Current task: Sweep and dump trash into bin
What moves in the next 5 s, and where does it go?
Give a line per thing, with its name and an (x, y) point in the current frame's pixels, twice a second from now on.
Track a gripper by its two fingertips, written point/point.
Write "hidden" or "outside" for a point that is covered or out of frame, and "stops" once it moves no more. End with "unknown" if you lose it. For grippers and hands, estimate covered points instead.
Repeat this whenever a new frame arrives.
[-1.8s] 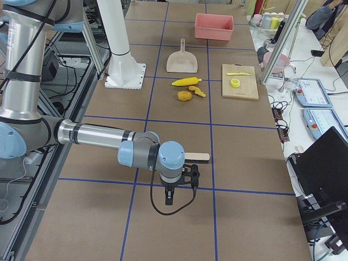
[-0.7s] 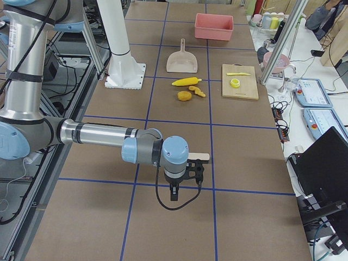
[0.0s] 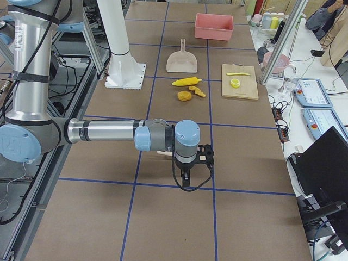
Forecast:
robot's left gripper: outside outside outside outside (216, 5)/(209, 9) (211, 23)/(201, 25) (197, 38)/(186, 39) (188, 42)/(176, 43) (185, 43)/(174, 44) (186, 47)/(175, 48) (187, 50)/(176, 51)
robot's right gripper: (183, 164)/(185, 183) (184, 143)/(185, 160) (182, 137)/(182, 153) (181, 142)/(180, 158) (176, 142)/(175, 156) (169, 146)/(168, 160) (165, 148)/(163, 162) (164, 149)/(163, 163) (166, 149)/(165, 163) (170, 148)/(169, 162) (171, 149)/(170, 161)

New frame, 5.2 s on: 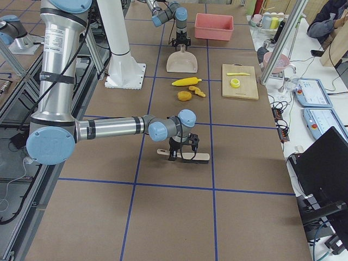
beige hand brush: (185, 156) (185, 156) (185, 156) (185, 156) (185, 156) (187, 154) (190, 150) (192, 143) (194, 136) (195, 129) (195, 122)
beige dustpan: (182, 60) (184, 57) (185, 54) (187, 52) (191, 55) (193, 58) (193, 61) (192, 63) (191, 65) (189, 67) (189, 68)
robot's left gripper: (187, 51)/(177, 52) (184, 51)/(177, 51) (186, 45)/(182, 44) (189, 41)/(185, 40) (193, 43)/(189, 43) (193, 46)/(189, 46) (194, 49)/(190, 48) (191, 52)/(188, 52) (190, 54)/(186, 54) stops
robot's right gripper: (171, 151)/(170, 160) (170, 153)/(170, 160) (170, 152)/(170, 159) (170, 151)/(170, 159) (170, 152)/(170, 158) (170, 154)/(170, 158) (173, 150)/(173, 154) (178, 138)/(178, 142) (179, 130)/(180, 133) stops

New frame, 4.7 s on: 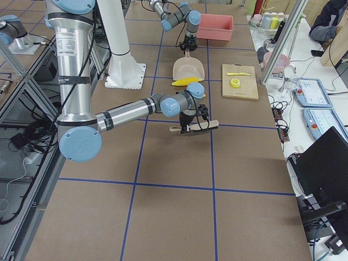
beige hand brush: (196, 127) (195, 120) (194, 114) (192, 108) (189, 102) (186, 99) (183, 98) (181, 98) (179, 97) (177, 94) (179, 87)
robot's right gripper: (181, 129)/(182, 133) (180, 126)/(181, 130) (178, 115)/(178, 119) (178, 104)/(178, 108) (175, 103)/(176, 107) (175, 96)/(175, 100) (172, 96)/(172, 99) (170, 93)/(170, 97) (166, 94)/(166, 97) (165, 90)/(165, 94) (168, 83)/(168, 86)

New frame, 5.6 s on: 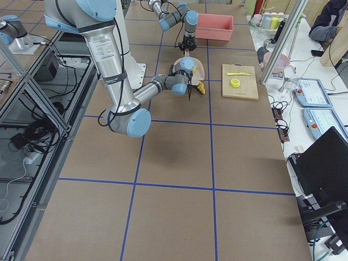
beige hand brush: (178, 81) (176, 76) (176, 71) (182, 70) (192, 74) (195, 86) (189, 91) (188, 88) (188, 86) (187, 83) (187, 79)
ginger root: (201, 87) (200, 86) (200, 86) (200, 86) (200, 86) hidden hidden hidden hidden (201, 75) (201, 72)
robot's right gripper: (168, 77)/(168, 81) (166, 72)/(166, 75) (166, 66)/(166, 69) (169, 63)/(169, 66) (180, 69)/(179, 73) (183, 83)/(183, 86) (179, 87)/(178, 91) (177, 84)/(177, 88) (177, 81)/(177, 84) (177, 79)/(176, 83) (176, 76)/(176, 79)

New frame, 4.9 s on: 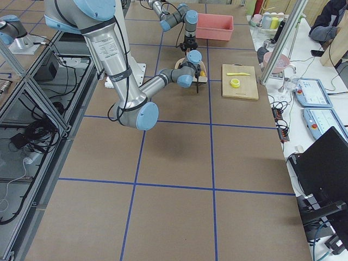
beige hand brush: (187, 79) (185, 76) (183, 73) (182, 70) (183, 67) (193, 68) (200, 76) (205, 88) (201, 112) (194, 133) (194, 139)
beige dustpan: (190, 68) (190, 68) (191, 68) (191, 68) (193, 68) (194, 67) (200, 60) (210, 48) (219, 30) (224, 11) (226, 1)
yellow corn cob: hidden hidden hidden hidden (187, 71) (188, 71) (194, 64) (203, 51) (213, 33) (220, 12) (223, 1)
yellow-brown potato: hidden hidden hidden (194, 69) (196, 70) hidden hidden (216, 45) (221, 30) hidden hidden
ginger root: (201, 72) (201, 71) (201, 70) (201, 69) (203, 71) hidden hidden (223, 46) (228, 31) hidden hidden
robot's left gripper: (190, 56)/(186, 56) (190, 56)/(186, 56) (190, 56)/(186, 56) (190, 56)/(186, 56) (191, 58)/(188, 58) (192, 58)/(189, 59) (197, 56)/(193, 56) (204, 45)/(200, 46) (208, 29)/(205, 30) (210, 10)/(208, 11) outside
robot's right gripper: (177, 76)/(176, 80) (174, 74)/(174, 78) (172, 71)/(172, 75) (172, 68)/(171, 71) (172, 64)/(172, 68) (180, 63)/(180, 67) (190, 72)/(189, 76) (192, 88)/(192, 92) (187, 112)/(188, 116) (177, 136)/(178, 140) (179, 137)/(179, 140)

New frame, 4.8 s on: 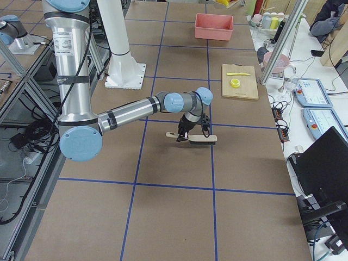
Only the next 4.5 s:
beige dustpan: (226, 1) hidden hidden hidden hidden (219, 2) (217, 3) (215, 5) (212, 7) (210, 8)
yellow corn cob: (223, 1) hidden hidden hidden hidden (213, 4) (212, 6) (209, 8) (206, 10) (204, 11)
yellow-brown potato: hidden hidden hidden hidden hidden (220, 2) (218, 2) (216, 4) (214, 5) (211, 7)
ginger root: hidden hidden hidden hidden hidden (226, 3) (224, 4) (221, 6) (217, 7) (213, 9)
robot's left gripper: (210, 2)/(208, 3) outside outside outside outside outside outside outside outside outside
robot's right gripper: (178, 137)/(178, 141) (180, 138)/(180, 142) (180, 139)/(180, 143) (179, 138)/(179, 142) (178, 137)/(178, 141) (180, 131)/(179, 144) (183, 127)/(182, 140) (196, 135)/(197, 149) (200, 156)/(201, 172) (190, 173)/(190, 191)

